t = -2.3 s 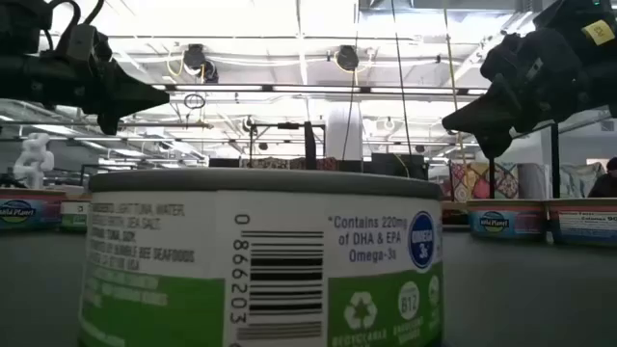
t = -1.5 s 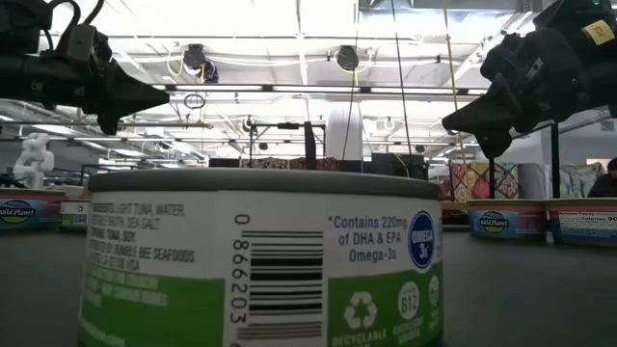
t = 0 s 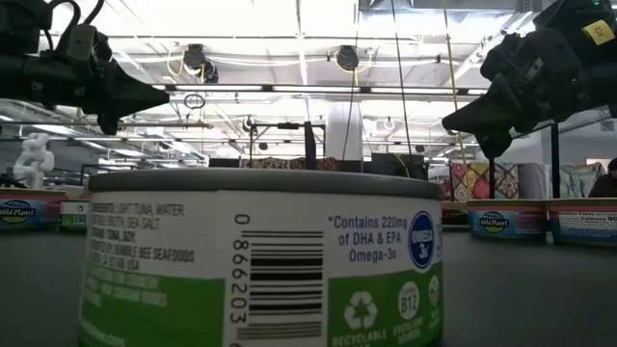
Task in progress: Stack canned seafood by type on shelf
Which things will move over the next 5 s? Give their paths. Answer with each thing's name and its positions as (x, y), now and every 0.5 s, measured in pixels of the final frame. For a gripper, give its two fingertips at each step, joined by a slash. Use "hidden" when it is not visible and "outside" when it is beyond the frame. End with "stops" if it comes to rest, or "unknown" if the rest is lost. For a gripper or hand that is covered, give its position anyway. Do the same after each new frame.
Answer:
robot's left gripper: (171, 103)/(170, 102) (171, 103)/(170, 102) (171, 74)/(171, 72) (163, 44)/(162, 42) (158, 11)/(157, 8) (184, 91)/(185, 89) (187, 108)/(187, 108) stops
robot's right gripper: (443, 124)/(443, 124) (443, 123)/(443, 123) (419, 48)/(419, 48) outside (352, 8)/(352, 9) (364, 119)/(356, 119) (367, 200)/(357, 187) (358, 217)/(354, 207) (362, 222)/(362, 222) (370, 201)/(370, 201) (369, 181)/(369, 181)

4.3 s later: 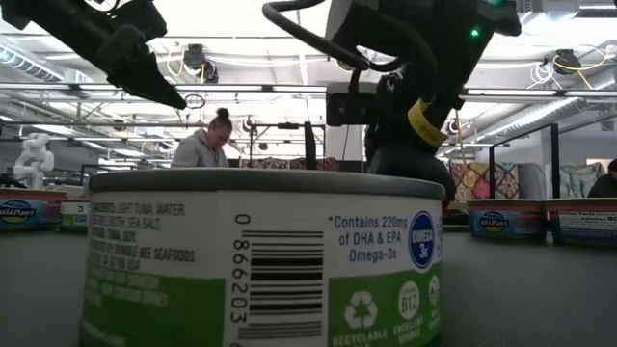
robot's left gripper: (187, 109)/(187, 108) (187, 109)/(187, 108) (187, 109)/(187, 108) (188, 106)/(189, 106) (189, 106)/(190, 105) (194, 114)/(194, 114) (196, 117)/(197, 116) (196, 117)/(197, 116) (196, 117)/(197, 117) (196, 117)/(197, 117) (191, 112)/(189, 110)
robot's right gripper: (369, 206)/(369, 206) (366, 182)/(366, 182) (370, 165)/(370, 165) (387, 167)/(387, 167) (413, 184)/(413, 184) (409, 187)/(409, 187) (399, 187)/(399, 187) (397, 186)/(397, 186) (393, 187)/(395, 182) (388, 147)/(391, 142) (425, 101)/(433, 109)

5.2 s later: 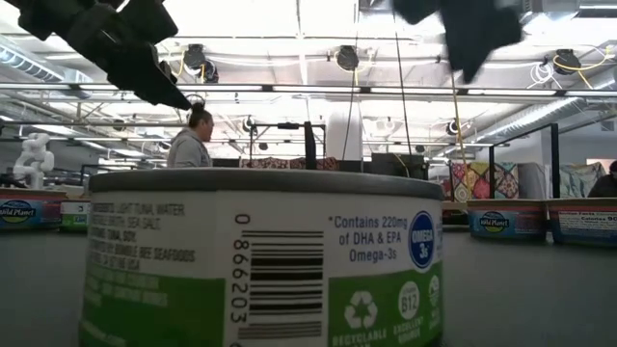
robot's left gripper: (190, 108)/(188, 106) (239, 65)/(237, 61) (257, 98)/(255, 94) (259, 93)/(257, 89) (258, 94)/(257, 90) (258, 94)/(257, 90) (257, 97)/(255, 93) (233, 112)/(231, 106) (243, 101)/(242, 91) (235, 180)/(246, 162) (247, 208)/(256, 195)
robot's right gripper: (465, 68)/(476, 80) outside outside outside outside outside outside outside outside outside outside

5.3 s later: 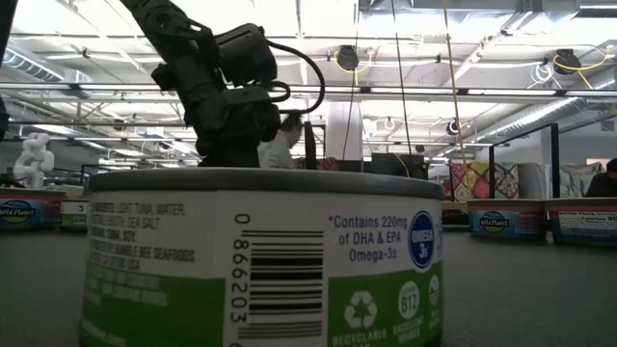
blue and pink salmon can: hidden hidden (345, 164) (330, 156) (279, 161) (286, 175) hidden hidden hidden hidden hidden
robot's left gripper: (250, 210)/(257, 199) (254, 202)/(254, 201) (308, 161)/(308, 161) (300, 152)/(300, 152) (252, 150)/(252, 150) (271, 169)/(271, 169) (308, 171)/(308, 171) (326, 174)/(326, 174) (327, 175)/(328, 173) (312, 163)/(315, 160) (211, 141)/(213, 140)

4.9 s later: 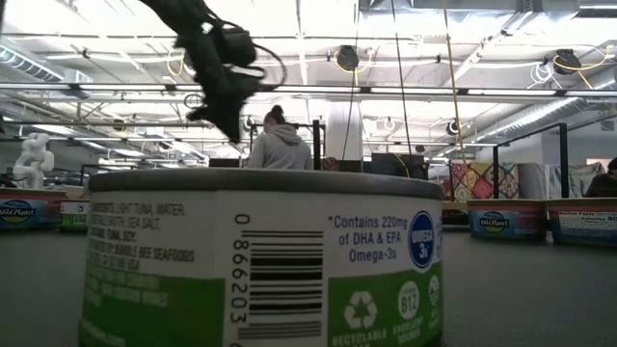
green and white tuna can: hidden hidden hidden hidden hidden hidden hidden hidden (192, 143) (285, 105) (369, 113)
robot's left gripper: (233, 144)/(236, 143) (162, 137)/(164, 137) (148, 143)/(148, 143) (168, 150)/(161, 152) (182, 172)/(177, 177) (168, 187)/(163, 196) (168, 190)/(168, 191) (161, 170)/(161, 170) (174, 134)/(174, 134) (264, 82)/(264, 82) (410, 79)/(410, 79)

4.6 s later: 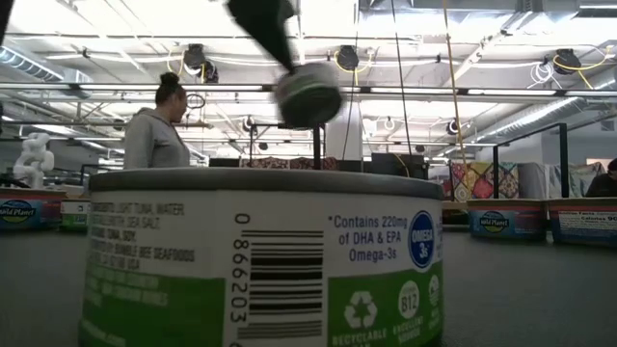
green and white tuna can: (308, 95) (385, 117) (441, 142) (422, 179) (418, 190) hidden hidden hidden hidden hidden hidden
robot's left gripper: (297, 75)/(297, 75) (423, 93)/(423, 93) (429, 139)/(429, 139) (416, 169)/(416, 169) (416, 180)/(416, 180) (418, 171)/(418, 175) (427, 167)/(427, 171) (428, 169)/(429, 172) (422, 179)/(423, 183) (417, 180)/(417, 184) (421, 148)/(421, 152)
robot's right gripper: outside outside (496, 13)/(507, 27) (488, 23)/(501, 34) (488, 26)/(501, 37) (489, 27)/(501, 37) (490, 27)/(503, 38) (487, 25)/(500, 36) (483, 24)/(497, 36) stops

